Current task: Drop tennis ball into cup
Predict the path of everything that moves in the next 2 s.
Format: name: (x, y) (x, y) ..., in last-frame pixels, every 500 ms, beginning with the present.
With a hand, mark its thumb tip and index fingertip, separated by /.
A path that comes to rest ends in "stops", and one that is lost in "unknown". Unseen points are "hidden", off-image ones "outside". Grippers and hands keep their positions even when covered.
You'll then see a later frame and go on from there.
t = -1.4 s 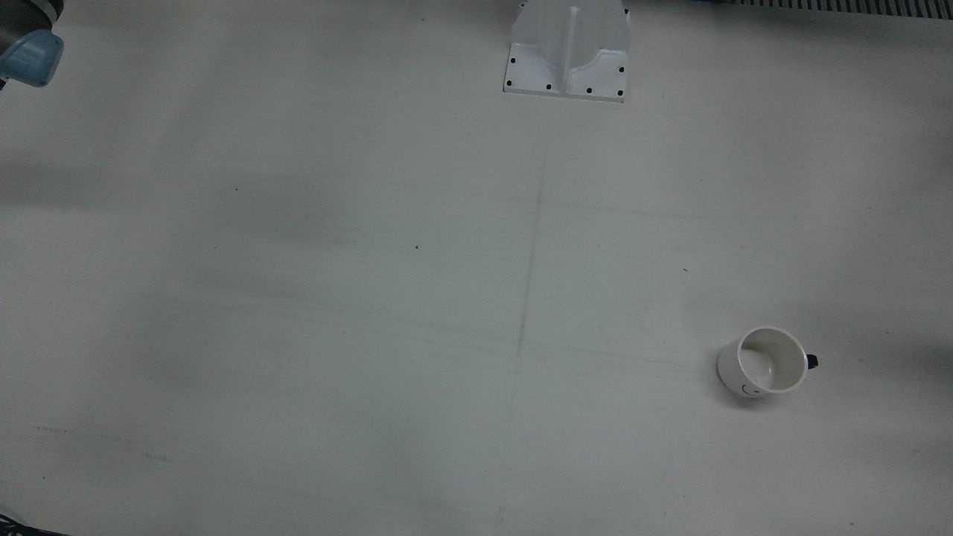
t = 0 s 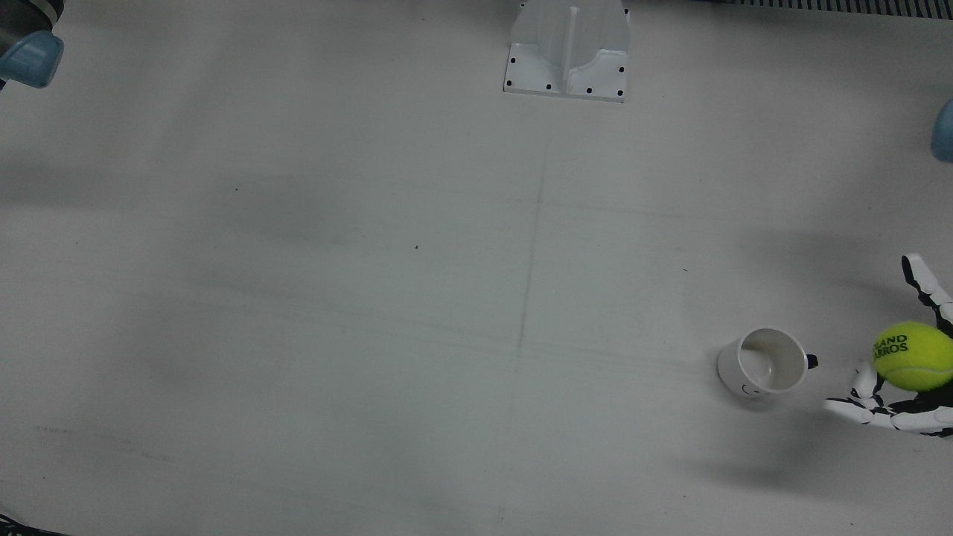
yellow-green tennis ball: (914, 356) (847, 360) (780, 364) (759, 366) (759, 368)
white and black robot hand: (907, 258)/(828, 404) (872, 261)/(814, 423) (837, 265)/(800, 442) outside outside

